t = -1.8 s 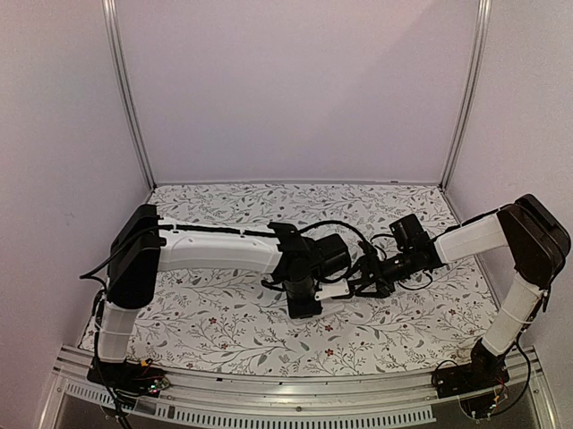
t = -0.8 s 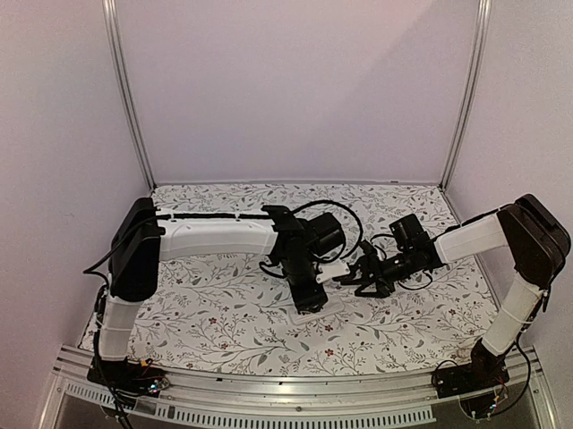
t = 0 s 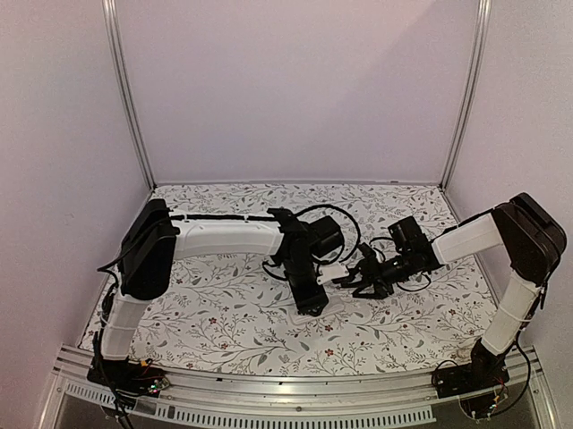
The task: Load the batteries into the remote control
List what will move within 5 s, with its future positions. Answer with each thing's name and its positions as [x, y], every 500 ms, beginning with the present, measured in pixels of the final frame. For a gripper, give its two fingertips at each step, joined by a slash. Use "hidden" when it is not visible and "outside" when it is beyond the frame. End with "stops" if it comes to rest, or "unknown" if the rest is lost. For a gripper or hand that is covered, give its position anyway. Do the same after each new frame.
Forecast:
robot's left gripper: [310, 296]/[317, 315] [311, 298]/[318, 314] [311, 298]/[317, 310] [305, 287]/[313, 305] [286, 294]/[292, 309] [292, 294]/[295, 316] [294, 292]/[297, 314] [295, 298]/[297, 318] [295, 307]/[296, 321] [295, 308]/[296, 321] [293, 299]/[295, 313]
robot's right gripper: [343, 285]/[354, 294] [343, 286]/[353, 295] [343, 287]/[352, 295] [343, 287]/[352, 296] [340, 291]/[349, 299] [338, 293]/[347, 301] stops

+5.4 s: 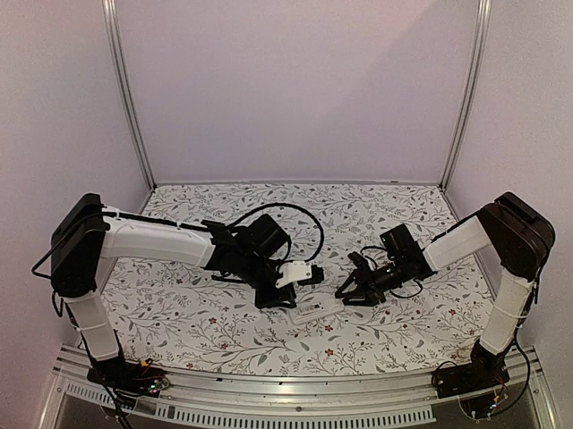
robot's left gripper: [294, 299]/[294, 307] [297, 308]/[297, 314] [301, 307]/[301, 311] [303, 307]/[303, 311] [308, 305]/[308, 312] [296, 300]/[294, 315] [296, 298]/[291, 312] [297, 305]/[292, 315] [295, 310]/[290, 319] stops

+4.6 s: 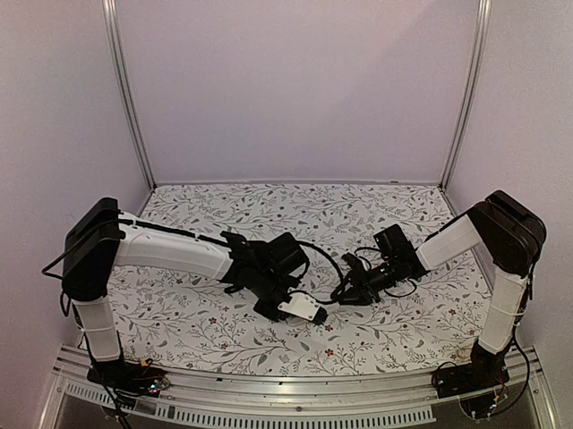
robot's left gripper: [296, 310]/[293, 316] [296, 311]/[293, 316] [298, 312]/[293, 319] [302, 312]/[296, 318] [307, 305]/[298, 319] [276, 234]/[298, 267] [249, 254]/[269, 259] [276, 304]/[287, 306] [282, 306]/[290, 308] [284, 309]/[291, 310] [289, 311]/[295, 313]
robot's right gripper: [332, 297]/[337, 302] [332, 297]/[337, 302] [332, 298]/[337, 302] [332, 297]/[337, 302] [332, 297]/[337, 302] [333, 299]/[338, 304] [331, 314]/[336, 318] stops

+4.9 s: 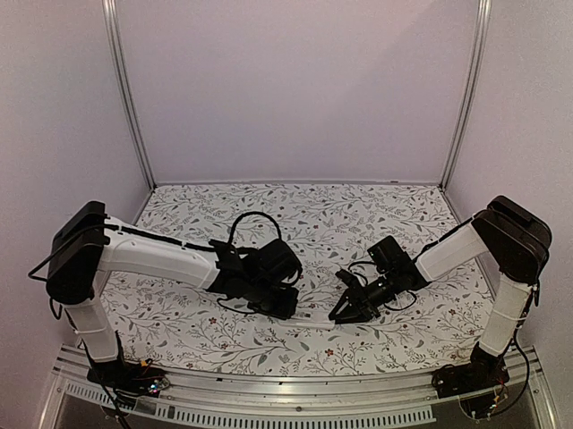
robot's left gripper: [289, 311]/[294, 312] [293, 312]/[298, 313] [299, 314]/[304, 316] [280, 296]/[293, 300] [278, 296]/[301, 315] [297, 299]/[306, 324] [299, 302]/[303, 326] [307, 303]/[309, 321] [304, 309]/[305, 322] [304, 309]/[305, 318] [304, 301]/[307, 318]

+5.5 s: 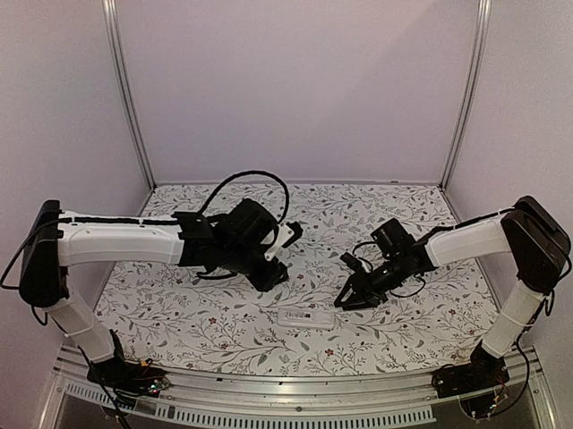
white remote control: [306, 318] [306, 318] [306, 318] [306, 318] [306, 318] [306, 317] [306, 317] [306, 316] [305, 312] [321, 279] [336, 245]
robot's left gripper: [273, 265]/[285, 278] [265, 291]/[285, 309] [272, 298]/[291, 315] [274, 300]/[291, 315] [271, 304]/[284, 314] [266, 296]/[289, 318] [292, 281]/[305, 313] [296, 303]/[302, 327] [295, 308]/[299, 322] [322, 257]/[324, 273] [332, 246]/[330, 263]
robot's right gripper: [336, 305]/[343, 308] [333, 300]/[340, 302] [333, 301]/[341, 303] [330, 301]/[337, 303] [315, 303]/[321, 304] [321, 291]/[331, 295] [348, 254]/[368, 254] [385, 238]/[408, 236] [378, 248]/[398, 244] [356, 250]/[364, 239] [349, 244]/[347, 225]

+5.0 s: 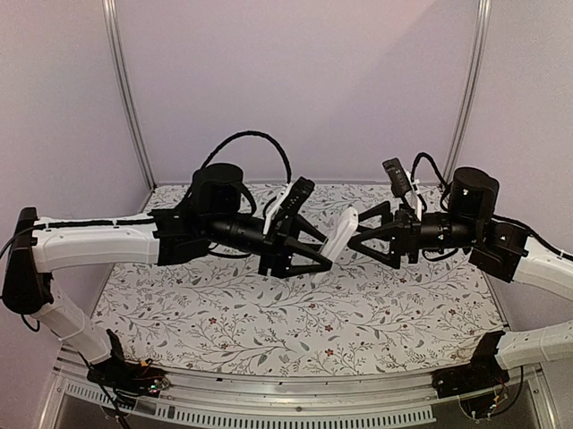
white remote control: [336, 245] [332, 241] [326, 235] [324, 232] [323, 229] [327, 233] [332, 242] [333, 258] [335, 273] [335, 288] [330, 293]
robot's left gripper: [332, 246]/[330, 263] [332, 243]/[329, 259] [324, 237]/[322, 250] [326, 239]/[325, 252] [324, 236]/[324, 249] [330, 243]/[328, 258] [334, 246]/[332, 259] [307, 229]/[309, 255] [247, 212]/[269, 216] [208, 227]/[237, 220] [204, 236]/[233, 230]
robot's right gripper: [349, 244]/[347, 225] [345, 247]/[338, 224] [342, 247]/[337, 224] [334, 239]/[333, 219] [340, 239]/[342, 217] [332, 240]/[337, 218] [329, 232]/[330, 220] [331, 227]/[335, 219] [322, 259]/[335, 251] [321, 288]/[334, 276] [314, 291]/[328, 278]

